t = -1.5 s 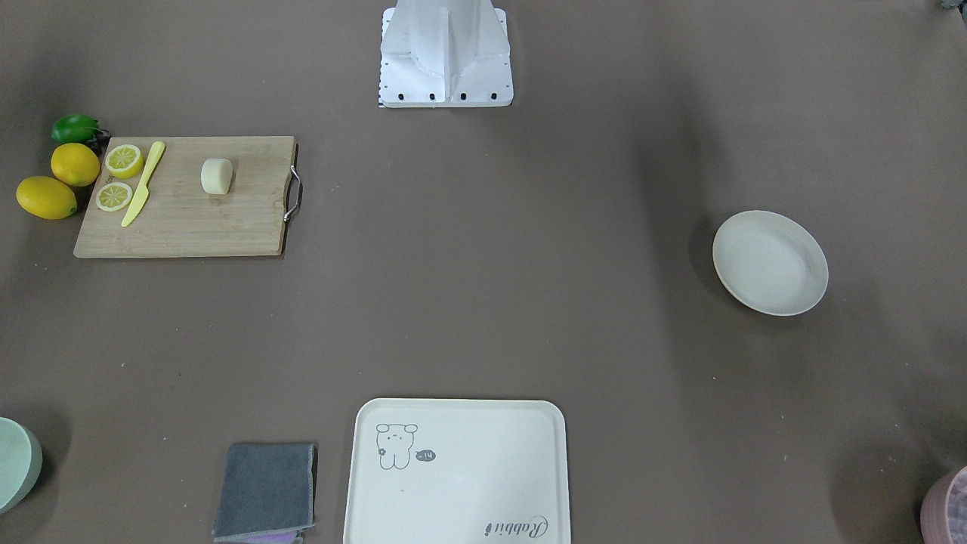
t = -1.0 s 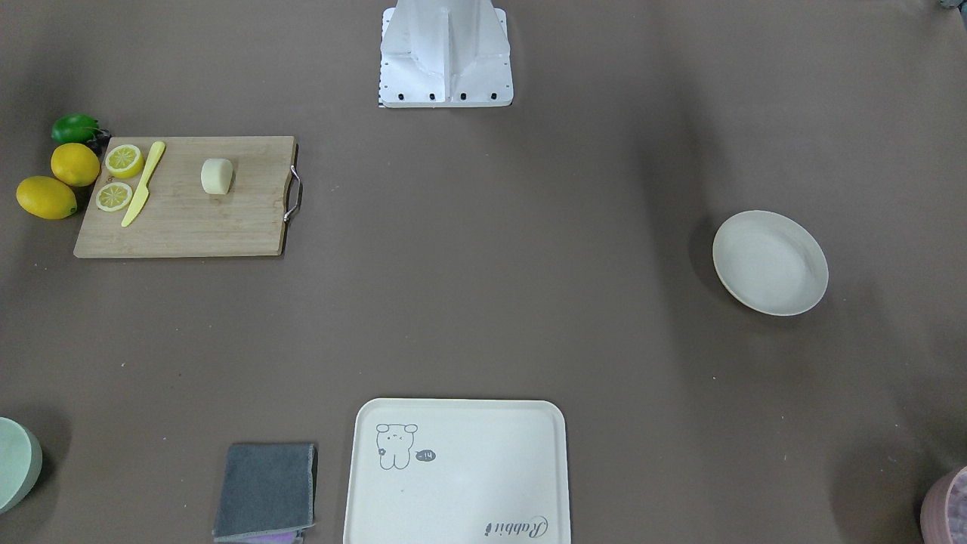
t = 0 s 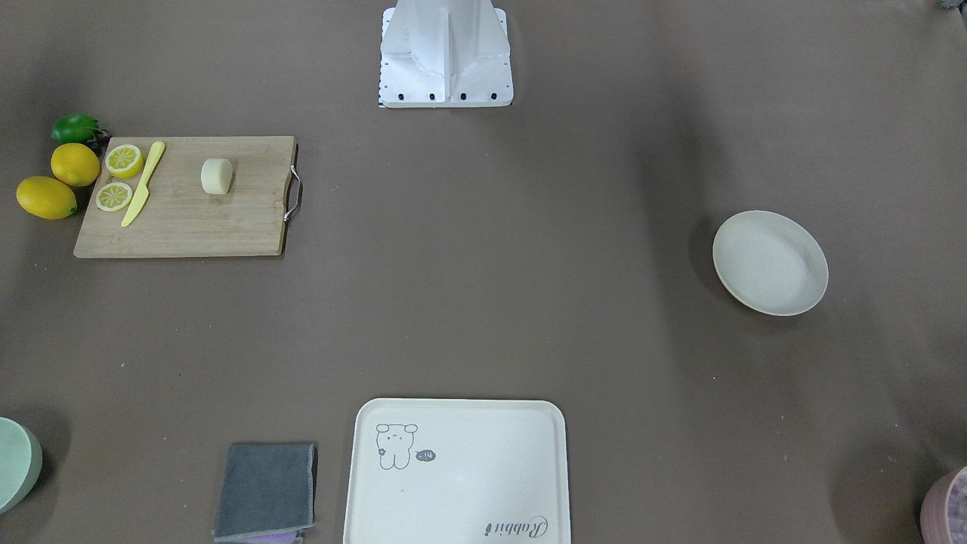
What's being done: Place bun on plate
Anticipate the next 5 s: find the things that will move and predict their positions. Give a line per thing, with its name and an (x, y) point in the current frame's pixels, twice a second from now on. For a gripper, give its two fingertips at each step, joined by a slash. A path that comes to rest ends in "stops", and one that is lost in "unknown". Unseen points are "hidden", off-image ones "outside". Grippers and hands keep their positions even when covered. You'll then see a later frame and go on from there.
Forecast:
round white plate: (771, 263) (771, 263) (771, 263) (771, 263) (771, 263) (771, 263) (767, 260) (763, 257) (673, 261) (575, 265) (506, 267)
robot's left gripper: outside outside outside outside/(949, 225) (914, 264)/(866, 252) (860, 276)/(820, 265) (835, 274)/(805, 266) (807, 266)/(803, 265) (780, 278)/(778, 277) (661, 279)/(659, 279) (537, 260)/(534, 260)

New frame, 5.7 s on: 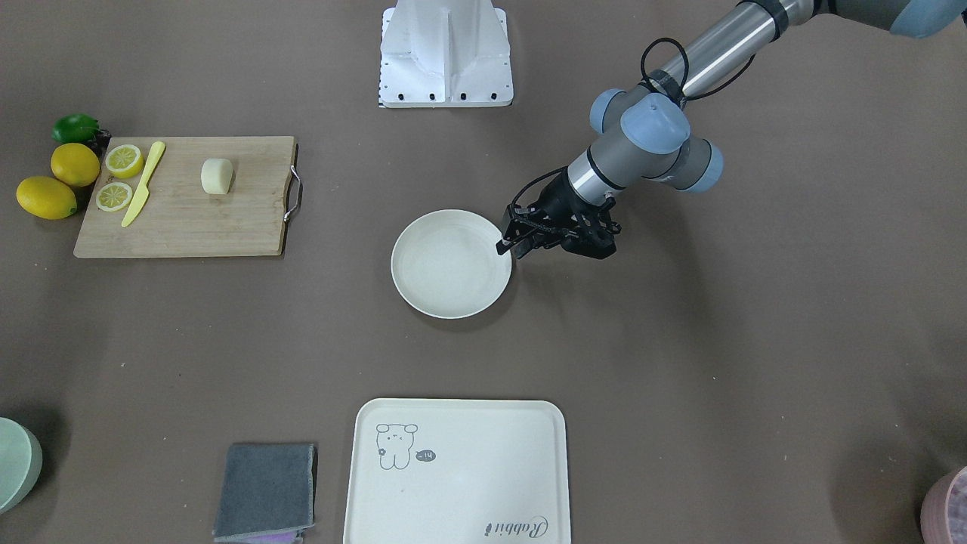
small white bun: (216, 175) (216, 175) (216, 175) (216, 175) (216, 175) (216, 175) (216, 175) (216, 175) (217, 175) (229, 177) (241, 179)
robot's left gripper: (510, 255)/(499, 252) (544, 250)/(501, 240) (676, 247)/(626, 239) (887, 243)/(823, 234) outside outside outside outside stops
robot's right gripper: outside outside (53, 201)/outside (151, 204)/(93, 202) (195, 198)/(139, 196) (219, 194)/(165, 190) (238, 183)/(187, 179) (237, 174)/(187, 172) (237, 173)/(192, 172) (238, 175)/(204, 174) (248, 182)/(237, 181)

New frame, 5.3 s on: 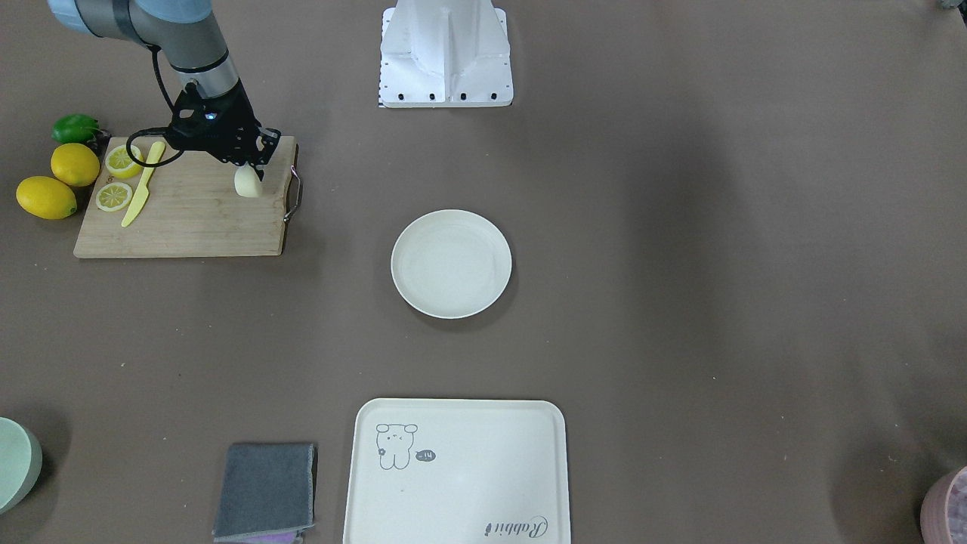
small white bun: (248, 180) (337, 201) (427, 223) (449, 236) (456, 247) stops
robot's right gripper: (261, 179)/(254, 179) (349, 192)/(343, 192) (439, 222)/(431, 221) (467, 236)/(439, 232) (470, 238)/(437, 233) (459, 261)/(414, 253) (368, 287)/(306, 279) (164, 285)/(90, 288) outside outside outside

